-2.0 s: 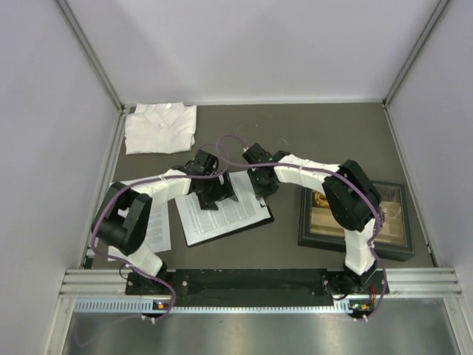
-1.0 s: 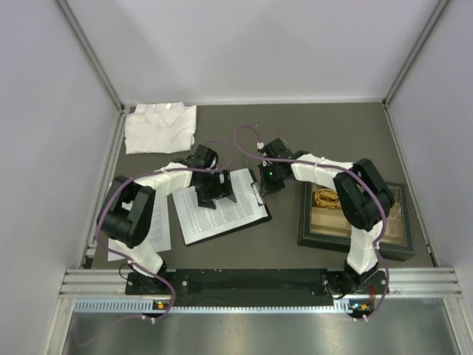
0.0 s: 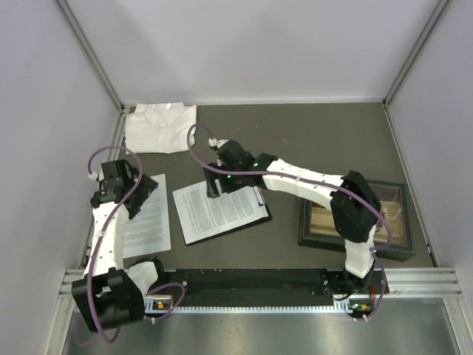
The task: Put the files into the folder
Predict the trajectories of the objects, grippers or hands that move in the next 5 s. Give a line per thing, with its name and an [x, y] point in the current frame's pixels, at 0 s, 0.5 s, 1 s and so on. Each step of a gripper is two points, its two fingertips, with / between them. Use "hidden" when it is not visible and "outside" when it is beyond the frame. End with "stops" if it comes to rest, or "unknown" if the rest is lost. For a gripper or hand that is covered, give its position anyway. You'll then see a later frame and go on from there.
black clipboard folder with printed page: [221, 206] [221, 206] [219, 207] [221, 206] [230, 203] stops
printed paper sheet: [138, 216] [138, 216] [141, 212] [143, 210] [145, 209] [146, 208] [148, 206] stops
robot's left gripper: [139, 208]/[155, 187] [143, 233]/[148, 209] [149, 231]/[151, 207] [153, 228]/[153, 205] [151, 228]/[155, 205] [141, 221]/[146, 200] [146, 221]/[149, 201] [148, 220]/[150, 200] [150, 219]/[152, 199] [155, 217]/[156, 197] [157, 218]/[158, 198]
robot's right gripper: [208, 195]/[226, 188] [169, 217]/[184, 211] [161, 217]/[174, 214] [163, 214]/[176, 213] [172, 209]/[187, 206] [171, 209]/[183, 203] [166, 211]/[180, 206] [159, 215]/[174, 211] [158, 206]/[173, 206] [154, 206]/[168, 207] [167, 210]/[173, 211]

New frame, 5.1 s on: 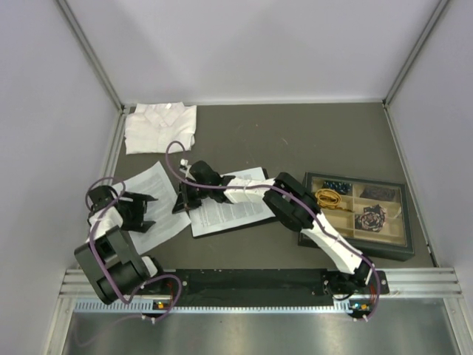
printed paper sheet: [151, 208] [179, 217] [217, 214] [221, 213] [223, 212] [223, 212] [223, 211] [224, 208] [225, 203] stops
robot's left gripper: [154, 220]/[156, 200] [157, 186]/[169, 170] [168, 194]/[181, 181] [174, 206]/[189, 190] [174, 214]/[190, 197] [175, 215]/[191, 198] [175, 221]/[190, 203] [182, 220]/[195, 201] [184, 218]/[197, 199] [179, 219]/[193, 201] [180, 221]/[194, 202]
robot's right gripper: [173, 211]/[174, 211] [203, 207]/[203, 207] [239, 199]/[240, 199] [238, 183]/[242, 169] [252, 185]/[270, 177] [234, 249]/[251, 237] [223, 244]/[241, 233] [225, 238]/[244, 228] [227, 233]/[246, 224] [232, 233]/[252, 223] [242, 234]/[262, 224]

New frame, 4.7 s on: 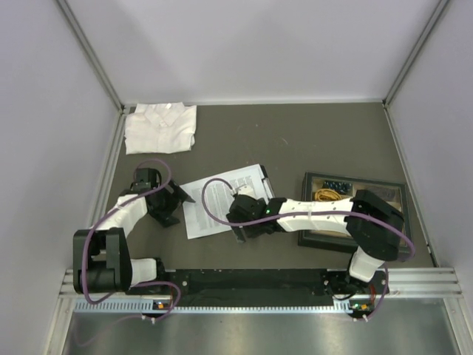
black clipboard folder with printed page: [231, 202] [231, 202] [231, 200] [231, 200] [229, 200] [220, 201] [218, 201] stops
printed paper sheet: [225, 202] [225, 202] [224, 200] [222, 200] [221, 201] [213, 202] [211, 202] stops
robot's left gripper: [179, 220]/[193, 202] [180, 221]/[194, 203] [180, 221]/[194, 203] [181, 221]/[195, 202] [168, 214]/[185, 196] [169, 210]/[186, 192] [162, 213]/[180, 197] [164, 217]/[182, 200] [166, 218]/[184, 202] [165, 219]/[183, 202] [161, 216]/[178, 199]
robot's right gripper: [240, 235]/[260, 225] [242, 231]/[263, 222] [237, 223]/[258, 214] [252, 195]/[275, 190] [257, 189]/[278, 189] [245, 195]/[264, 195] [258, 185]/[270, 183] [254, 190]/[266, 187] [250, 189]/[264, 186] [251, 193]/[262, 190] [252, 193]/[261, 191]

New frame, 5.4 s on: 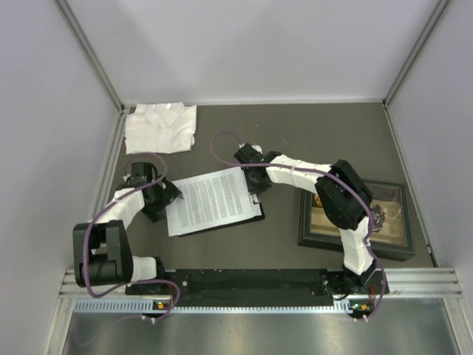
robot's left gripper: [165, 215]/[181, 198] [168, 213]/[183, 196] [168, 212]/[184, 195] [158, 215]/[176, 198] [168, 201]/[182, 186] [219, 185]/[227, 177] [236, 191]/[243, 185] [235, 193]/[243, 186] [238, 192]/[249, 183] [237, 193]/[250, 183] [225, 191]/[240, 179]

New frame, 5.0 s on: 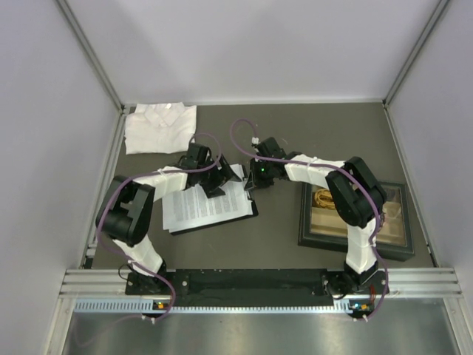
black clipboard folder with printed page: [210, 198] [210, 198] [210, 198] [208, 198] [210, 198] [212, 199] [213, 199] [221, 199] [226, 199] stops
printed paper sheet: [205, 197] [206, 197] [206, 197] [203, 196] [203, 197] [204, 197] [206, 197] [213, 197] [218, 197] stops
robot's left gripper: [225, 192]/[240, 180] [228, 191]/[242, 177] [228, 190]/[243, 176] [168, 184]/[185, 167] [155, 209]/[173, 192] [160, 212]/[176, 195] [162, 211]/[178, 194] [163, 211]/[179, 194] [164, 211]/[180, 193] [166, 210]/[181, 193] [168, 209]/[183, 192]
robot's right gripper: [248, 189]/[250, 189] [248, 189]/[250, 189] [248, 189]/[250, 189] [247, 188]/[249, 188] [247, 189]/[247, 189] [242, 189]/[247, 189] [246, 189]/[247, 189] [250, 192]/[262, 191] [259, 188]/[268, 186] stops

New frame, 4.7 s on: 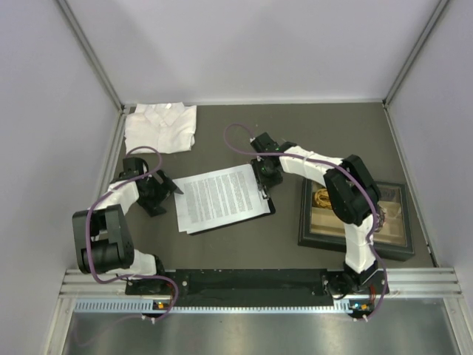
robot's left gripper: [166, 210]/[182, 193] [169, 209]/[184, 191] [171, 208]/[185, 191] [171, 207]/[186, 191] [153, 203]/[170, 185] [206, 177]/[219, 166] [234, 187]/[245, 178] [238, 187]/[248, 176] [238, 186]/[249, 175] stops

